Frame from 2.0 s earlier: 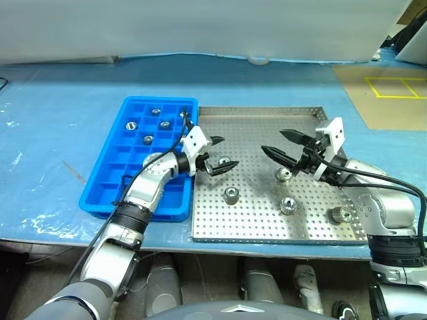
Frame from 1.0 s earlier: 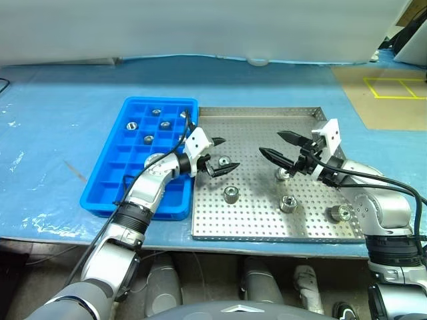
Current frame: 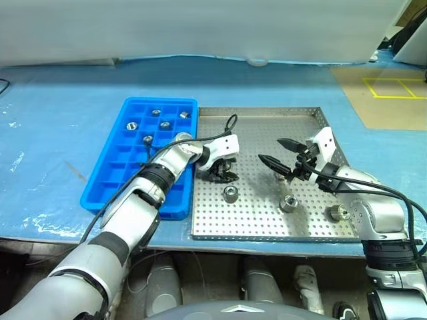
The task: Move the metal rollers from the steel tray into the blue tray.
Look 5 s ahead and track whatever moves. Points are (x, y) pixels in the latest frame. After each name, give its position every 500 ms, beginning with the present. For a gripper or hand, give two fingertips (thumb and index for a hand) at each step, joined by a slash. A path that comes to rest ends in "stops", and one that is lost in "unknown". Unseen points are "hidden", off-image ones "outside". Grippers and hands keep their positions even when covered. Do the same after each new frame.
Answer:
metal roller: (225, 164) (213, 148) (191, 125) hidden hidden (121, 155) (112, 160) (113, 159) hidden (145, 145) (147, 144)
metal roller: (231, 194) (232, 193) (236, 197) (241, 197) (244, 197) (232, 195) (226, 192) (220, 145) (159, 135) hidden hidden
metal roller: (281, 173) (283, 172) (289, 177) (296, 181) (297, 181) (285, 174) (278, 171) (278, 173) (295, 181) hidden (304, 187)
metal roller: (288, 203) (289, 203) (294, 209) (300, 212) (302, 212) (289, 205) (283, 201) (284, 202) (300, 213) (306, 218) (308, 219)
metal roller: hidden hidden hidden hidden hidden (324, 173) (316, 168) hidden (345, 185) (353, 191) (356, 193)
metal roller: (340, 213) (336, 209) hidden hidden hidden (342, 215) (334, 209) (335, 209) hidden (366, 235) hidden
left gripper: (236, 160)/(239, 178) (217, 142)/(225, 151) (170, 120)/(186, 122) (124, 133)/(139, 131) (151, 103)/(183, 107) (238, 146)/(244, 167) (237, 183)/(235, 200) (231, 137)/(238, 149) (156, 122)/(172, 126) (120, 149)/(139, 151) (110, 146)/(153, 143)
right gripper: (258, 155)/(277, 140) (249, 155)/(266, 139) (234, 155)/(248, 139) (225, 160)/(238, 142) (230, 159)/(244, 142) (280, 158)/(300, 144) (286, 164)/(309, 152) (267, 156)/(287, 142) (226, 153)/(239, 136) (216, 160)/(223, 141) (222, 158)/(232, 140)

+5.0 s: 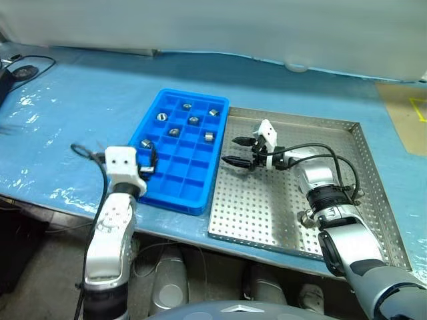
metal roller: (147, 144) (127, 152) (115, 159) (103, 166) (94, 171) hidden hidden (137, 149) (129, 152) (115, 159) (109, 161)
metal roller: hidden (117, 186) (106, 195) (94, 203) (85, 211) (102, 197) (119, 184) hidden hidden (105, 195) (100, 198)
metal roller: (304, 187) (292, 176) (282, 169) (272, 162) (265, 147) (218, 143) (171, 139) (152, 154) hidden hidden (125, 180)
metal roller: (308, 219) (295, 208) (286, 203) (277, 199) (270, 195) (286, 203) (301, 211) (304, 213) (298, 209) (286, 203) (270, 177)
metal roller: (356, 193) hidden hidden hidden (300, 160) hidden hidden (346, 184) hidden hidden (311, 165)
metal roller: hidden (348, 220) (337, 212) (327, 204) (318, 197) hidden hidden hidden hidden (340, 213) hidden
left gripper: (110, 146)/(153, 143) (213, 119)/(232, 132) (232, 131)/(245, 143) (250, 143)/(258, 155) (265, 143)/(271, 155) (214, 140)/(224, 147) (164, 136)/(178, 139) (142, 152)/(161, 154) (175, 145)/(195, 154) (228, 130)/(243, 150) (218, 123)/(236, 140)
right gripper: (222, 158)/(232, 140) (267, 157)/(285, 142) (282, 163)/(304, 150) (296, 169)/(323, 158) (302, 171)/(331, 161) (269, 162)/(291, 149) (237, 153)/(251, 137) (227, 155)/(240, 138) (245, 166)/(260, 149) (271, 185)/(286, 170) (262, 179)/(270, 169)

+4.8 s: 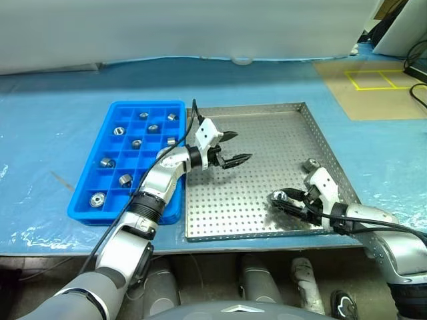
metal roller: (107, 163) (113, 159) (138, 147) hidden hidden (116, 157) (105, 163) hidden hidden hidden hidden
metal roller: (97, 199) (103, 195) (127, 179) hidden hidden (98, 198) (95, 200) (105, 193) (118, 184) (131, 179) (139, 172)
metal roller: (125, 180) hidden (154, 167) (158, 165) (161, 163) (125, 179) (123, 180) (133, 176) (145, 171) (158, 165) (167, 162)
metal roller: (279, 199) (257, 145) (187, 132) (186, 140) (184, 148) (146, 160) (144, 161) (153, 158) (166, 155) (177, 151) hidden
metal roller: (311, 165) hidden (346, 186) (350, 188) (354, 191) (320, 171) (308, 164) (274, 157) (233, 147) (197, 152) (185, 172)
metal roller: hidden (336, 210) (361, 231) (364, 233) (366, 236) (328, 205) (327, 203) (338, 212) (352, 224) (365, 235) (372, 242)
left gripper: (238, 134)/(252, 155) (187, 107)/(211, 119) (121, 123)/(149, 128) (133, 123)/(163, 129) (145, 122)/(177, 129) (226, 121)/(246, 137) (240, 128)/(257, 147) (201, 124)/(222, 138) (152, 118)/(178, 126) (112, 121)/(143, 125) (125, 118)/(155, 124)
right gripper: (271, 201)/(280, 191) (248, 147)/(257, 137) (181, 136)/(185, 125) (187, 132)/(194, 119) (193, 127)/(204, 114) (278, 128)/(299, 122) (296, 144)/(317, 142) (261, 147)/(276, 142) (218, 146)/(226, 137) (178, 155)/(185, 142) (177, 165)/(184, 146)

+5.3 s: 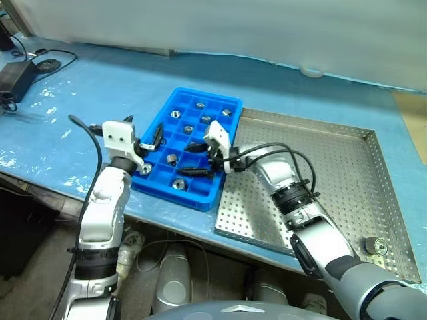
metal roller: (161, 141) (134, 149) (109, 161) hidden (109, 162) hidden hidden hidden (139, 146) (134, 148) (129, 151)
metal roller: (145, 169) hidden (99, 198) (99, 199) (99, 199) hidden hidden hidden (127, 179) (123, 181) (117, 185)
metal roller: (172, 159) (151, 169) (127, 179) (114, 175) (100, 133) hidden hidden hidden (315, 195) (311, 192) (305, 189)
metal roller: hidden (171, 152) (147, 160) (147, 161) (148, 161) (153, 159) (158, 157) (168, 153) (175, 151) hidden hidden
metal roller: (179, 185) (164, 193) (143, 202) hidden hidden hidden (153, 200) (162, 195) (167, 191) (164, 192) (160, 193)
metal roller: (376, 246) hidden (333, 204) (334, 205) (332, 207) (271, 174) (211, 141) (196, 154) (183, 165) (183, 169) (183, 174)
left gripper: (132, 116)/(161, 123) (198, 113)/(218, 128) (250, 125)/(265, 147) (248, 131)/(261, 152) (247, 131)/(262, 153) (199, 118)/(219, 132) (151, 105)/(176, 110) (131, 111)/(158, 116) (117, 119)/(147, 123) (152, 119)/(177, 126) (193, 120)/(215, 132)
right gripper: (177, 171)/(183, 149) (241, 161)/(256, 144) (300, 189)/(324, 178) (311, 199)/(329, 191) (316, 201)/(328, 197) (256, 172)/(266, 165) (196, 143)/(204, 133) (183, 158)/(189, 147) (171, 171)/(174, 159) (204, 155)/(213, 144) (246, 135)/(262, 125)
human hand: outside outside outside (204, 109)/(191, 113) (100, 135)/(98, 123) (215, 157)/(210, 148) (330, 180)/(322, 172) outside outside outside outside

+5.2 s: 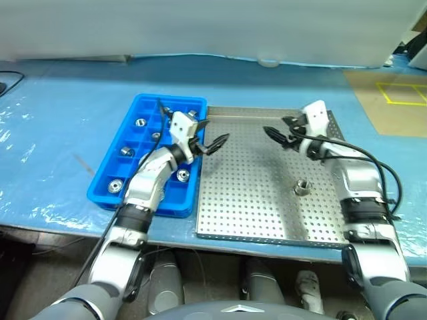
metal roller: (127, 152) (105, 163) (100, 167) (99, 167) (99, 167) (73, 186) (53, 201) (52, 205) (53, 204) (60, 199) (68, 193)
metal roller: (115, 186) (96, 200) (91, 205) (91, 206) (91, 206) (68, 228) (51, 246) (51, 250) (52, 250) (57, 244) (64, 237)
metal roller: (303, 187) (283, 177) (283, 177) (280, 177) (280, 177) hidden hidden hidden hidden hidden hidden
metal roller: hidden (144, 160) (140, 163) (139, 163) (139, 163) (116, 176) (99, 187) (98, 190) (100, 189) (105, 186) (112, 181)
metal roller: (158, 194) (141, 203) (139, 207) (138, 208) (138, 208) (120, 223) (106, 235) (106, 239) (107, 238) (112, 235) (118, 230)
metal roller: (183, 175) (167, 175) (164, 179) (163, 179) (163, 179) (143, 188) (128, 196) (128, 199) (129, 199) (134, 196) (140, 193)
left gripper: (209, 121)/(230, 134) (273, 141)/(287, 162) (271, 162)/(283, 185) (270, 158)/(281, 181) (275, 149)/(288, 172) (273, 156)/(284, 180) (268, 156)/(278, 175) (265, 145)/(273, 155) (258, 135)/(271, 147) (245, 130)/(265, 141) (245, 126)/(260, 131)
right gripper: (263, 127)/(282, 118) (310, 139)/(336, 134) (315, 143)/(341, 139) (316, 149)/(342, 145) (321, 141)/(348, 139) (342, 153)/(374, 154) (351, 158)/(384, 160) (340, 156)/(371, 157) (331, 154)/(361, 152) (321, 153)/(349, 149) (298, 149)/(322, 145)
human hand: outside outside outside outside outside (294, 118)/(286, 117) (274, 107)/(267, 107) outside outside outside outside

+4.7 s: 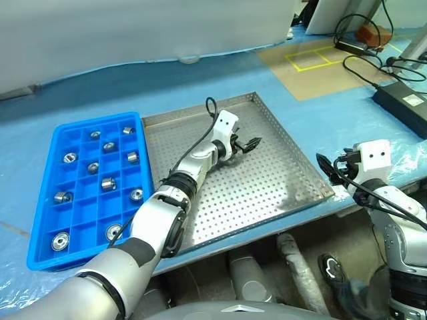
metal roller: (63, 197) (71, 190) (77, 186) (89, 177) (97, 173) (100, 171) (103, 170) (104, 169) (106, 167) hidden (151, 144)
metal roller: (60, 241) (67, 234) (73, 228) (83, 219) (89, 214) (92, 211) (94, 209) (95, 209) (97, 207) hidden (137, 177)
metal roller: hidden (240, 142) (246, 140) (250, 131) (252, 127) (250, 126) (250, 126) (252, 125) (259, 108) (197, 131) (159, 155)
metal roller: (108, 184) (115, 180) (121, 177) (132, 171) (138, 169) (141, 167) (143, 166) (144, 165) (146, 165) (163, 158) hidden
metal roller: (114, 233) (120, 227) (124, 224) (131, 218) hidden hidden hidden hidden hidden (158, 202) (176, 191)
metal roller: (136, 195) (143, 191) (148, 189) hidden hidden hidden hidden hidden hidden (185, 176) (204, 171)
left gripper: (239, 128)/(262, 138) (249, 125)/(259, 127) (260, 119)/(264, 117) (263, 105)/(267, 102) (270, 103)/(273, 101) (267, 103)/(270, 101) (267, 103)/(271, 100) (269, 102)/(272, 100) (219, 67)/(224, 65) (139, 102)/(165, 98) (73, 139)/(109, 128)
right gripper: (316, 153)/(344, 149) (286, 146)/(308, 142) (254, 129)/(265, 131) (252, 129)/(256, 126) (250, 124)/(254, 121) (255, 123)/(258, 120) (252, 122)/(256, 119) (249, 123)/(254, 119) (257, 105)/(262, 101) (191, 129)/(194, 124) (153, 156)/(155, 149)

